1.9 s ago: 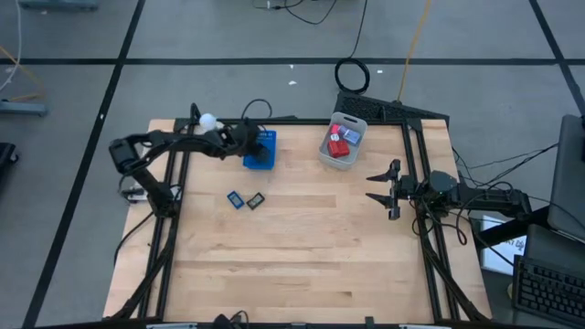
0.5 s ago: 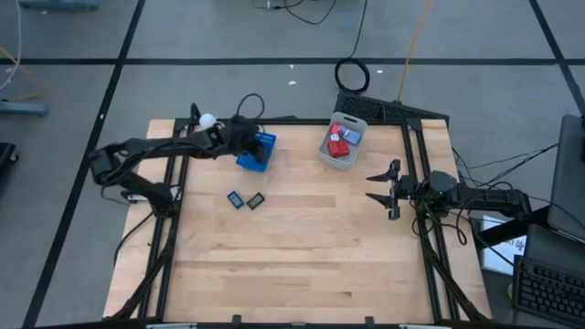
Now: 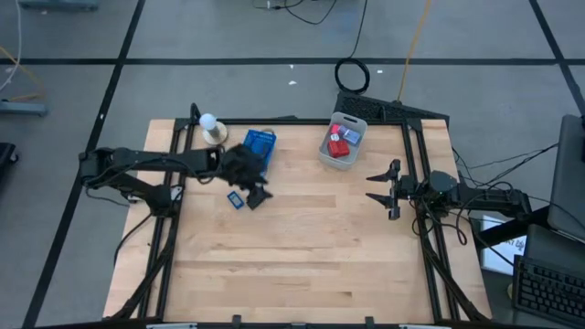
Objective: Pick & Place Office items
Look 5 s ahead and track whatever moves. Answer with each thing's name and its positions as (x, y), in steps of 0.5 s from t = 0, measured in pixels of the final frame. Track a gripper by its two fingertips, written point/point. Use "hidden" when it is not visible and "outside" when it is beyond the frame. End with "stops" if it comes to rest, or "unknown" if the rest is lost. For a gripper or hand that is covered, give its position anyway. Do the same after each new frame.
blue stamp with label: (236, 199) hidden hidden hidden hidden (241, 212) (241, 213) (241, 213) (242, 212) (243, 210) (244, 207)
robot's left gripper: (268, 179)/(272, 192) (240, 196)/(246, 211) (227, 181)/(234, 195) (226, 179)/(232, 193) (225, 193)/(232, 205) (235, 202)/(240, 215) (242, 202)/(242, 217) (239, 204)/(239, 219) (239, 205)/(239, 219) (237, 209)/(239, 216) (237, 205)/(240, 212)

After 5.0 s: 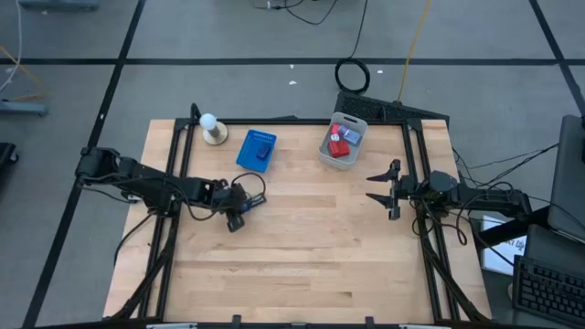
blue stamp with label: (244, 207) (244, 204) hidden (244, 154) (247, 150) (250, 145) (255, 151) (257, 158) stops
robot's left gripper: (237, 205)/(240, 212) (239, 202)/(241, 208) (245, 184)/(248, 190) (250, 155)/(255, 161) (244, 133)/(249, 137) (251, 146)/(257, 149) (253, 151)/(259, 155) (253, 153)/(260, 159) (258, 153)/(266, 162) (268, 168)/(272, 182) (258, 181)/(263, 195)

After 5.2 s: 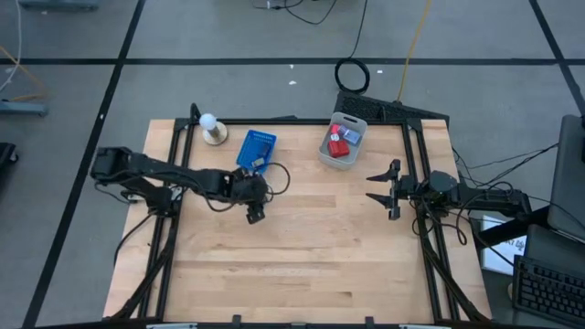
robot's left gripper: (258, 187)/(263, 202) (256, 190)/(261, 204) (253, 193)/(259, 207) (255, 194)/(260, 208) (256, 195)/(260, 207) (258, 197)/(260, 204) (261, 191)/(263, 198) (267, 185)/(269, 193) (262, 158)/(265, 165) (253, 151)/(258, 156) (253, 153)/(258, 158)

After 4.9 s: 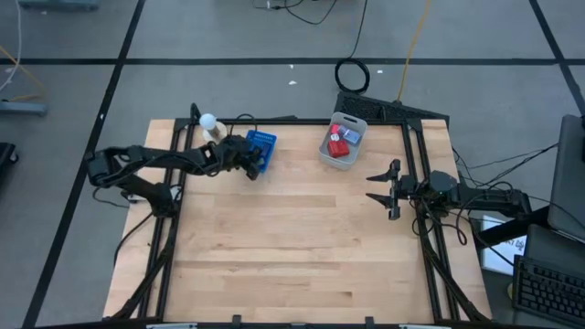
robot's left gripper: (253, 153)/(258, 158) (252, 152)/(258, 158) (253, 148)/(261, 157) (237, 141)/(242, 151) (212, 147)/(216, 161) (213, 156)/(215, 172) (214, 155)/(216, 171) (221, 177)/(217, 194) (225, 190)/(221, 208) (229, 191)/(226, 209) (229, 189)/(227, 206)

